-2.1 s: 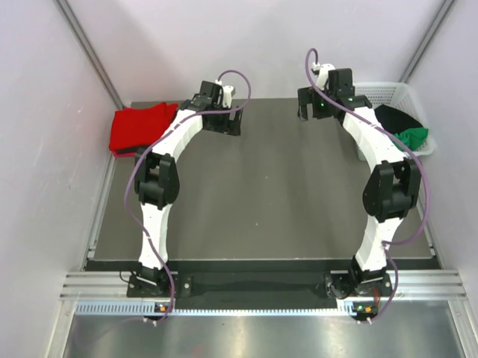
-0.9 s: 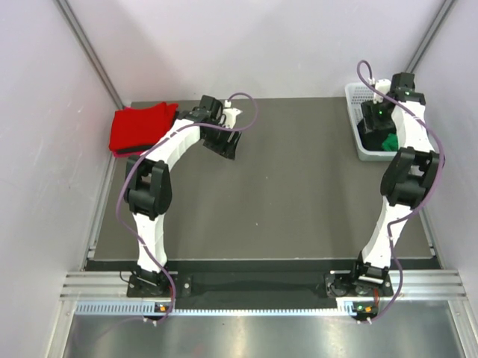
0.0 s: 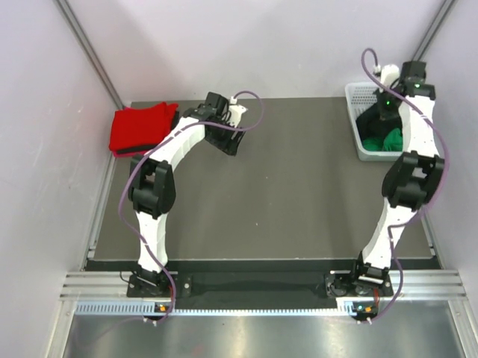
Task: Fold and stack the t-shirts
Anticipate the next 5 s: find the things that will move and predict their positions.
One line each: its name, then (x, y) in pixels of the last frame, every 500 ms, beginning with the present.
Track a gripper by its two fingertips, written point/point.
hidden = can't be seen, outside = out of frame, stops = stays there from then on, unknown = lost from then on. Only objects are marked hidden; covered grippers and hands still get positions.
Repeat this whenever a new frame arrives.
black t-shirt: (385, 122) (332, 112) (279, 156) (273, 169) (273, 169) (272, 168) (269, 164) (267, 162) (266, 161) (264, 156) (263, 159)
robot's left gripper: (222, 146)/(235, 154) (194, 127)/(213, 134) (167, 120)/(188, 125) (214, 146)/(227, 153) (260, 177)/(269, 186) (265, 176)/(265, 176) (231, 127)/(231, 127) (229, 128)/(229, 128) (228, 128)/(228, 128) (218, 123)/(218, 123) (208, 104)/(208, 104)
robot's right gripper: (379, 117)/(379, 117) (352, 51)/(353, 51) (308, 129)/(316, 119) (295, 212)/(299, 202) (309, 214)/(315, 204) (308, 211)/(314, 201) (286, 194)/(293, 185) (273, 207)/(278, 198) (282, 205)/(286, 199) (301, 153)/(301, 153) (331, 133)/(331, 133)

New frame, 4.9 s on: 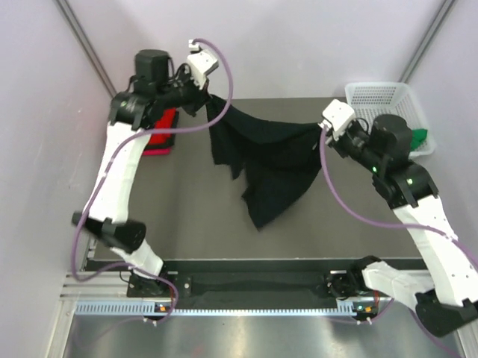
black t-shirt: (265, 154) (253, 176) stops
robot's left gripper: (211, 98)/(211, 98) (206, 127)/(207, 128) (210, 139)/(217, 148) (229, 169)/(237, 179) (229, 166)/(239, 178) (226, 180)/(234, 194) (225, 173)/(232, 186) (227, 169)/(234, 181) (226, 169)/(233, 182) (222, 172)/(229, 184) (220, 186)/(221, 189)
robot's right gripper: (328, 127)/(328, 126) (325, 133)/(325, 132) (322, 131)/(323, 131) (320, 134)/(320, 134) (320, 139)/(320, 138) stops

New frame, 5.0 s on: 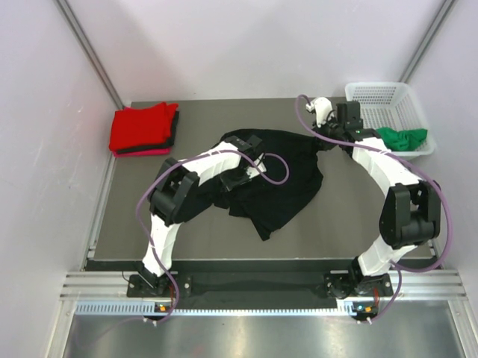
robot's left gripper: (219, 185)/(222, 191) (212, 169)/(212, 169) (175, 179)/(175, 179) (176, 150)/(183, 156) (175, 166)/(177, 168) (186, 178)/(187, 179) (195, 155)/(198, 158) (184, 144)/(190, 153) (185, 148)/(190, 157) (186, 157)/(186, 157) (180, 141)/(180, 141)
robot's right gripper: (319, 140)/(319, 139) (320, 140)/(320, 139) (337, 145)/(337, 144) (334, 127)/(335, 127) (332, 131)/(332, 131) (331, 132)/(332, 132) (333, 137)/(333, 137) (331, 137)/(332, 137) (328, 138)/(329, 137) (329, 137)/(330, 137) (333, 121)/(334, 121)

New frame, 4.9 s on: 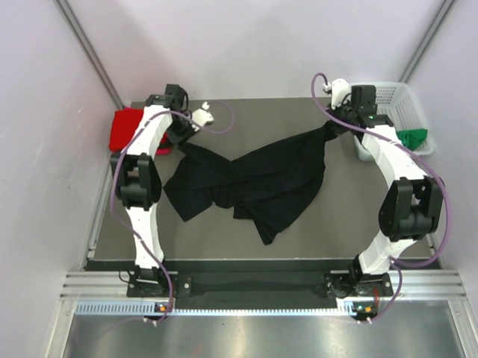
black t-shirt: (256, 182) (255, 163) (270, 174) (277, 174) (278, 170) (278, 170) (276, 170) (269, 168) stops
robot's left gripper: (182, 147)/(182, 147) (159, 122)/(159, 122) (160, 174)/(161, 176) (167, 132)/(171, 135) (219, 177)/(222, 181) (219, 185)/(221, 189) (215, 183)/(217, 186) (189, 163)/(191, 165) stops
robot's right gripper: (332, 124)/(332, 124) (353, 107)/(353, 107) (348, 126)/(348, 126) (336, 95)/(339, 93) (330, 136)/(339, 127) (322, 164)/(332, 151) (317, 154)/(326, 141) (302, 142)/(305, 137) (302, 152)/(308, 140) (305, 159)/(309, 149) (306, 158)/(310, 149)

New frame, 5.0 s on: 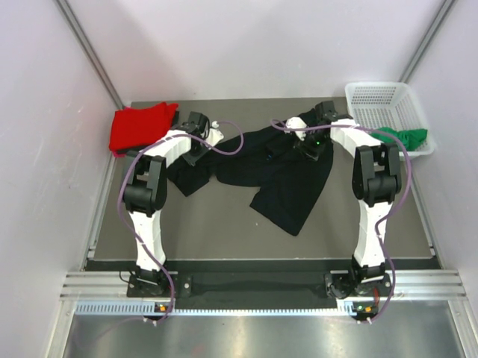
robot's left gripper: (188, 160)/(190, 163) (188, 160)/(191, 163) (189, 160)/(191, 163) (189, 159)/(191, 161) (189, 157)/(191, 159) (190, 155)/(192, 158) (191, 156)/(193, 158) (191, 155)/(193, 158) (175, 139)/(179, 143) (182, 159)/(186, 163) (190, 176)/(190, 176)
robot's right gripper: (306, 159)/(310, 149) (308, 163)/(311, 153) (308, 156)/(309, 154) (312, 146)/(313, 145) (313, 136)/(316, 132) (314, 158)/(317, 151) (312, 157)/(313, 155) (308, 135)/(308, 134) (308, 124)/(308, 124) (321, 112)/(321, 112) (346, 123)/(346, 123)

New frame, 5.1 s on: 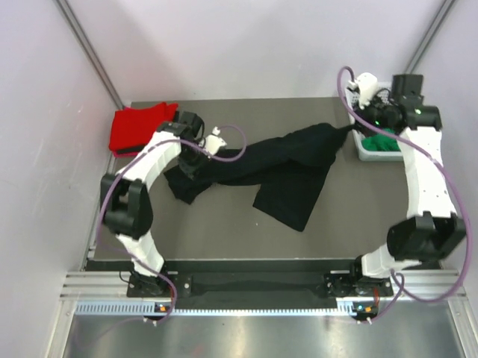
black t-shirt: (269, 166) (265, 175) (265, 176) (265, 176) (265, 176) (265, 176) (265, 175) (266, 160) (275, 143) (289, 128) (285, 145)
robot's left gripper: (194, 178)/(194, 178) (187, 176)/(192, 183) (194, 188)/(198, 197) (194, 195)/(198, 204) (194, 196)/(197, 203) (193, 204)/(195, 209) (199, 201)/(199, 201) (181, 137)/(181, 137) (153, 104)/(153, 104) (122, 75)/(122, 75) (93, 87)/(93, 87)
robot's right gripper: (354, 127)/(354, 126) (351, 138)/(351, 138) (348, 136)/(348, 136) (347, 136)/(347, 136) (347, 136)/(347, 136) (346, 136)/(347, 136) (346, 136)/(346, 136) (360, 88)/(360, 88) (384, 59)/(384, 59) (440, 25)/(441, 24) outside

